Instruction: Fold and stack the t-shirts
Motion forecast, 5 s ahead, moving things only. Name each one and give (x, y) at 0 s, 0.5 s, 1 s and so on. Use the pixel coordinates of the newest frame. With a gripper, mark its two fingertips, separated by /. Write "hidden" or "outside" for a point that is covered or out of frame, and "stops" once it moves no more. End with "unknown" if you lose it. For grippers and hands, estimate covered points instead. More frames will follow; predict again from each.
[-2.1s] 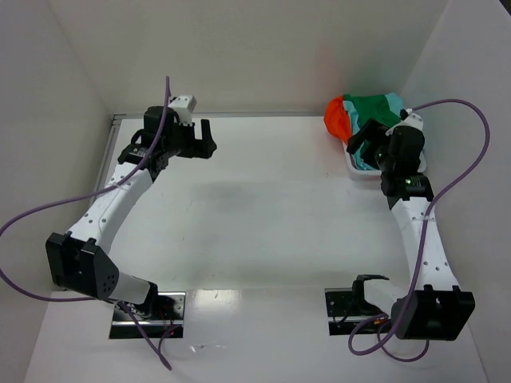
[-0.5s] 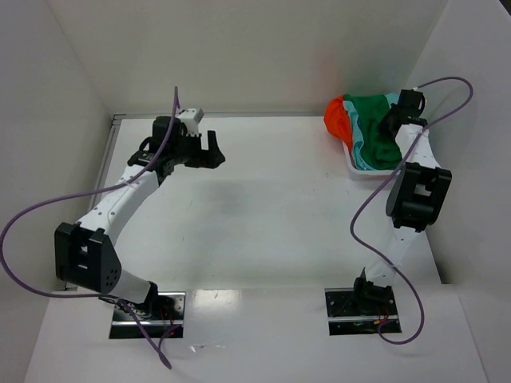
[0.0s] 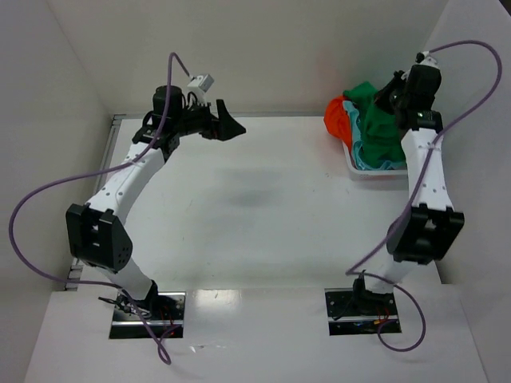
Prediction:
green t-shirt: (378, 126) (313, 136) (310, 138) (303, 138) (277, 134) (250, 129) (226, 123) (225, 110) (226, 102) (241, 132) (257, 163)
left gripper: (220, 100)/(245, 131) (284, 105)/(294, 125) (282, 108)/(287, 120) (277, 109)/(278, 113) (258, 93)/(260, 98) (240, 78)/(241, 82) (226, 61)/(227, 66) (222, 48)/(224, 52) (220, 42)/(221, 47) (224, 86)/(225, 91) (228, 132)/(229, 137)
right gripper: (374, 99)/(378, 105) (352, 76)/(355, 81) (348, 89)/(350, 94) (338, 105)/(342, 110) (308, 127)/(315, 134) (277, 149)/(289, 159) (249, 169)/(264, 181) (245, 171)/(253, 186) (253, 161)/(252, 179) (273, 154)/(271, 168) (292, 147)/(291, 157)

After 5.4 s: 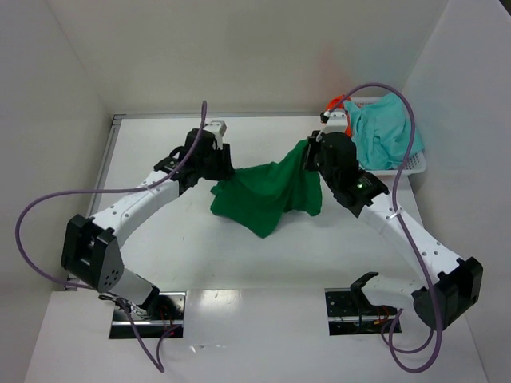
green t-shirt: (271, 190) (269, 200) (271, 199) (271, 199) (271, 199) (271, 198) (274, 186) (270, 143) (267, 152) (256, 233) (257, 238)
left gripper: (232, 171)/(232, 176) (254, 174)/(263, 207) (279, 213)/(274, 246) (293, 223)/(277, 251) (287, 231)/(277, 250) (282, 240)/(278, 249) (246, 192)/(245, 199) (187, 129)/(188, 134) (107, 133)/(108, 137) (173, 166)/(175, 177) (189, 178)/(187, 183)
right gripper: (308, 141)/(307, 148) (297, 152)/(298, 158) (302, 149)/(303, 156) (304, 149)/(304, 156) (304, 150)/(304, 156) (304, 150)/(304, 156) (314, 131)/(313, 138) (339, 101)/(336, 108) (383, 116)/(381, 123) (329, 140)/(326, 148) (295, 165)/(294, 173)

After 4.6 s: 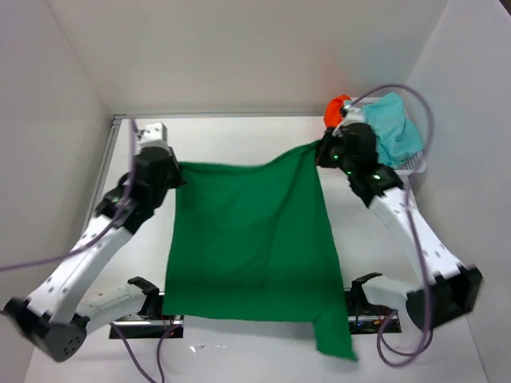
green t-shirt: (255, 242) (255, 234) (245, 208) (242, 202) (240, 203) (240, 203) (239, 201) (235, 196) stops
left gripper: (181, 170)/(184, 181) (188, 175)/(185, 180) (177, 155)/(174, 161) (173, 150)/(170, 155) (172, 149)/(168, 154) (174, 150)/(170, 155) (172, 147)/(168, 153) stops
right gripper: (322, 143)/(319, 150) (294, 162)/(293, 169) (284, 142)/(289, 150) (278, 142)/(292, 148) (282, 141)/(292, 145) (284, 138)/(289, 142) (285, 135)/(290, 139) (291, 125)/(296, 129) (292, 139)/(298, 144) (294, 147)/(305, 152) (294, 145)/(302, 149)

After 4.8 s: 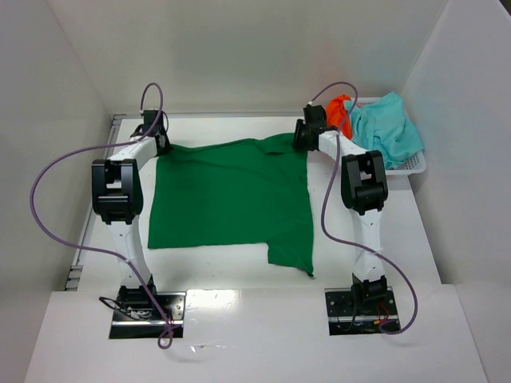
green t-shirt: (235, 198) (235, 198) (228, 187) (226, 186) (225, 191) stops
left gripper: (170, 146)/(166, 152) (172, 144)/(168, 151) (167, 131)/(163, 136) (166, 135)/(162, 140) (159, 145)/(156, 150) (155, 148)/(151, 153) (156, 149)/(152, 155) (161, 149)/(144, 156) (164, 139)/(141, 146) (169, 150)/(153, 154) (171, 148)/(161, 153)
right gripper: (293, 146)/(303, 150) (295, 144)/(300, 148) (301, 120)/(305, 124) (304, 124)/(307, 128) (298, 139)/(301, 143) (294, 152)/(300, 156) (294, 167)/(303, 171) (291, 169)/(308, 177) (286, 155)/(304, 164) (284, 156)/(299, 161) (286, 160)/(296, 163)

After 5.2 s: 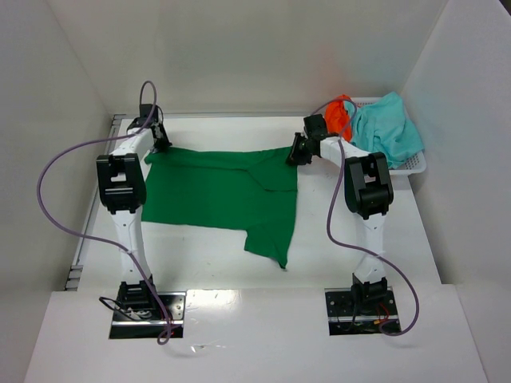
green t-shirt: (224, 194) (221, 191) (223, 185) (226, 181) (226, 181) (226, 181) (226, 181) (228, 180) (232, 179) (243, 178) (245, 179)
left gripper: (171, 144)/(164, 150) (169, 139)/(163, 146) (167, 137)/(161, 144) (165, 134)/(151, 142) (163, 128)/(135, 139) (169, 167)/(135, 184) (172, 180)/(138, 198) (173, 181)/(139, 200) (172, 178)/(138, 198) (181, 184)/(147, 201) (188, 190)/(154, 206)
right gripper: (287, 161)/(295, 164) (288, 161)/(294, 164) (292, 151)/(297, 154) (291, 139)/(301, 142) (287, 130)/(306, 135) (289, 163)/(313, 169) (289, 171)/(307, 175) (292, 169)/(303, 172) (298, 164)/(303, 166) (308, 163)/(312, 166) (308, 166)/(318, 170)

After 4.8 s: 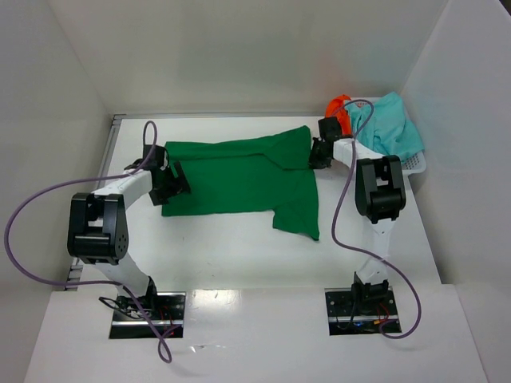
left gripper: (189, 191)/(157, 205) (186, 190)/(150, 207) (183, 191)/(148, 210) (182, 191)/(147, 211) (183, 190)/(148, 210) (182, 190)/(148, 210) (182, 191)/(148, 210) (184, 196)/(155, 213) (181, 201)/(151, 220) (176, 202)/(154, 218) (172, 203)/(159, 215)
right gripper: (310, 165)/(315, 168) (306, 168)/(323, 174) (309, 188)/(331, 201) (311, 210)/(331, 224) (307, 225)/(324, 238) (303, 233)/(315, 243) (304, 239)/(307, 244) (303, 237)/(306, 242) (303, 235)/(305, 240) (303, 232)/(305, 237) (303, 230)/(305, 234)

